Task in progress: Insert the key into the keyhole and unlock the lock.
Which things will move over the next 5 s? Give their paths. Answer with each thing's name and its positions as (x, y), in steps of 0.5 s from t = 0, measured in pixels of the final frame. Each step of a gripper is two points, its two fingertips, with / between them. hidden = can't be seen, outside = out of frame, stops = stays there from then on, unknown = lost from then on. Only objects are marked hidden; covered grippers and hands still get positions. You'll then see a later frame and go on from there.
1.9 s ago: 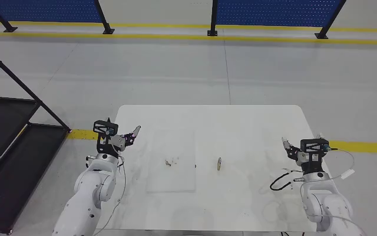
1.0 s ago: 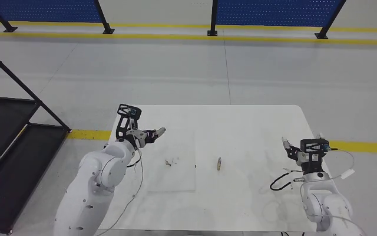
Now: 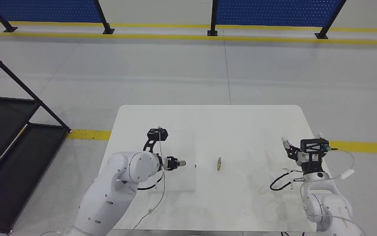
small metal key: hidden hidden hidden hidden hidden hidden (177, 157) (173, 157) (153, 156) stops
robot's left gripper: (156, 161)/(187, 163) (152, 164)/(183, 165) (160, 164)/(176, 164) (164, 165)/(174, 165) (164, 163)/(171, 163) (169, 162)/(170, 162) (178, 156)/(178, 156) (171, 155)/(171, 155) (152, 154)/(152, 154) stops
robot's right gripper: (280, 138)/(321, 136) (280, 138)/(321, 136) (280, 138)/(321, 136) (280, 138)/(321, 136) (280, 138)/(321, 136) (280, 138)/(321, 136) (280, 138)/(321, 136) (280, 138)/(321, 136) (280, 138)/(321, 136) (269, 143)/(308, 136) (242, 154)/(275, 136)

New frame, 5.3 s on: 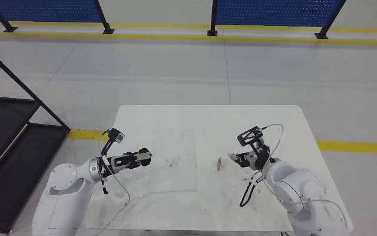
robot's right gripper: (227, 156)/(257, 140) (219, 161)/(250, 148) (217, 163)/(247, 149) (202, 170)/(231, 155) (204, 171)/(232, 158) (207, 170)/(225, 163) (210, 169)/(222, 164) (215, 165)/(215, 164) (213, 163)/(213, 163) (212, 160)/(212, 160) (213, 164)/(213, 164)

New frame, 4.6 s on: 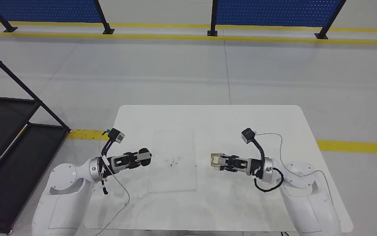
small metal key: (153, 156) (153, 156) (153, 156) (160, 157) (181, 161) (188, 160) (196, 159) (201, 159) (202, 158) stops
robot's left gripper: (152, 154)/(152, 154) (152, 154)/(152, 154) (152, 154)/(152, 154) (152, 154)/(152, 154) (185, 161)/(185, 161) (193, 159)/(193, 159) (198, 158)/(198, 158) (200, 157)/(200, 157) (201, 156)/(201, 156) stops

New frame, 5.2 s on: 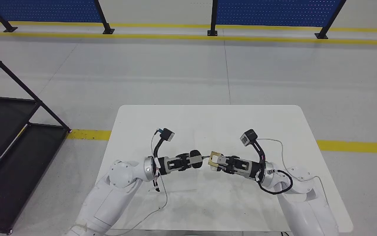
small metal key: (205, 158) (193, 154) (187, 152) (187, 152) (187, 152) (187, 159) (189, 169) (191, 172) (193, 174) stops
brass padlock: (215, 159) (215, 159) (215, 159) (215, 159) (215, 159) (215, 169) (212, 177) (209, 176) stops
robot's left gripper: (203, 157)/(203, 157) (188, 152)/(188, 152) (186, 152)/(186, 152) (186, 152)/(186, 152) (186, 152)/(186, 152) (187, 158)/(187, 158) (188, 169)/(188, 169) (190, 173)/(190, 173) (192, 174)/(192, 174) stops
robot's right gripper: (211, 160)/(211, 160) (211, 160)/(211, 160) (211, 160)/(211, 160) (211, 160)/(211, 160) (211, 160)/(211, 160) (211, 166)/(211, 166) (209, 180)/(209, 181) (205, 177)/(205, 177) stops

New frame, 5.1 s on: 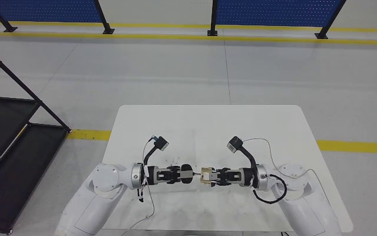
small metal key: (196, 173) (196, 173) (196, 177) (195, 179) (194, 180) (195, 181) (196, 180) (197, 178) (197, 173) stops
brass padlock: (207, 175) (206, 176) (207, 179) (206, 181) (205, 183) (204, 183) (203, 181) (202, 178) (203, 174) stops
robot's left gripper: (194, 173)/(194, 173) (195, 174)/(195, 174) (194, 177)/(194, 177) (193, 180)/(193, 180) (193, 181)/(193, 181) (194, 182)/(194, 182) (194, 180)/(194, 180) (196, 178)/(196, 178) (189, 167)/(188, 171) (187, 166)/(188, 173) (192, 170)/(192, 173)
robot's right gripper: (203, 178)/(203, 178) (202, 178)/(202, 178) (203, 182)/(203, 182) (202, 185)/(202, 185) (201, 186)/(201, 186) (201, 187)/(201, 187) (199, 185)/(199, 185) (197, 182)/(197, 182) (198, 173)/(198, 173) stops

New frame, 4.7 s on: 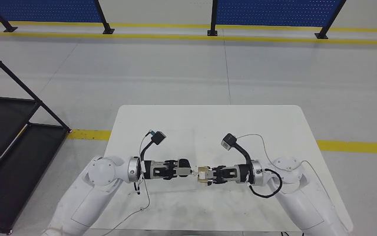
brass padlock: (204, 175) (204, 173) (203, 172) (203, 171) (203, 170) (203, 170) (203, 169) stops
robot's right gripper: (199, 177)/(199, 177) (198, 176)/(198, 176) (197, 176)/(197, 176) (197, 173)/(197, 173) (197, 172)/(197, 172) stops

